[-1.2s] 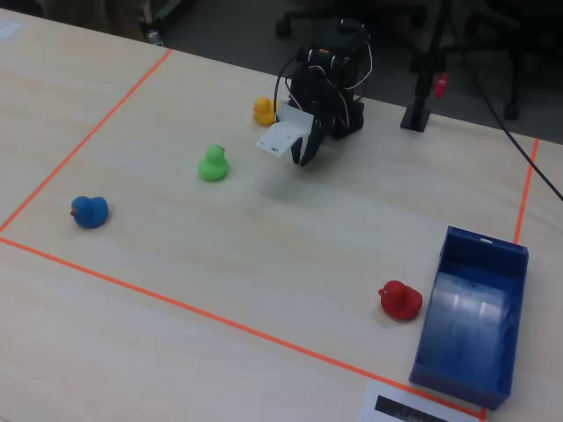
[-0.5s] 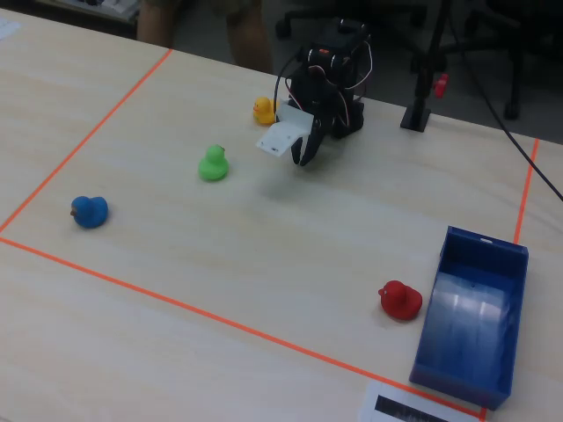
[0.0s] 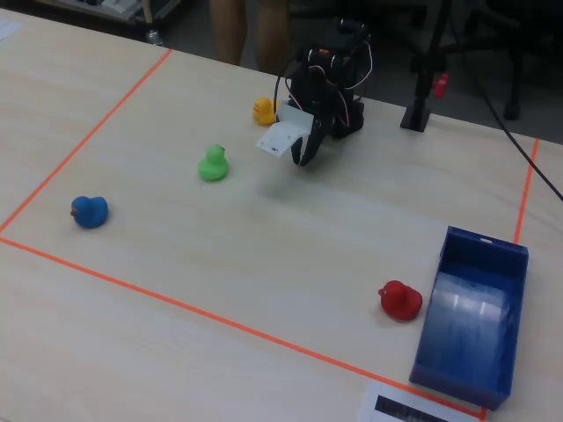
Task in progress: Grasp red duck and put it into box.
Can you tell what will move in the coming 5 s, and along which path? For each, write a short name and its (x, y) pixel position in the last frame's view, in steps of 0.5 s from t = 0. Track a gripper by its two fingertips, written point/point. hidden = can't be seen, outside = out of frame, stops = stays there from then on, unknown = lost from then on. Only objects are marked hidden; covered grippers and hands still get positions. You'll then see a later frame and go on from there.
black robot gripper: (296, 164)/(302, 165) (296, 164)/(302, 165) (295, 163)/(300, 165) (291, 162)/(297, 164) (314, 187)/(331, 191) (344, 218)/(374, 226) (369, 248)/(410, 259) (373, 267)/(416, 279) (379, 279)/(423, 290) (381, 289)/(425, 299) (375, 294)/(415, 303)

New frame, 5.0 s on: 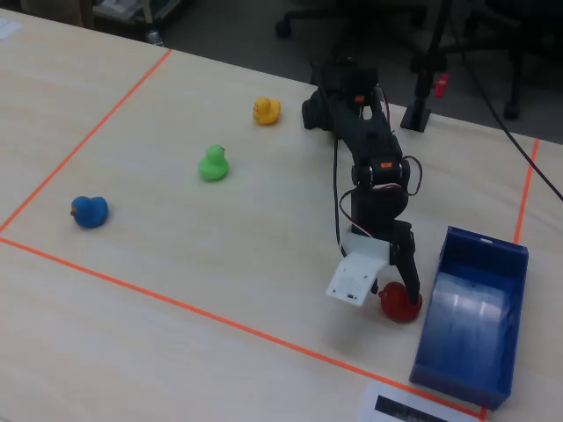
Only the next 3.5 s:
red rubber duck: (400, 302) (391, 300) (446, 216) (480, 227) (468, 287) (454, 307) stops
black robot gripper: (375, 294)/(415, 303) (374, 293)/(393, 302) (426, 214)/(448, 217) (460, 225)/(482, 229) (460, 263)/(493, 268) (400, 234)/(428, 238) (310, 177)/(317, 178) (295, 169)/(302, 171)

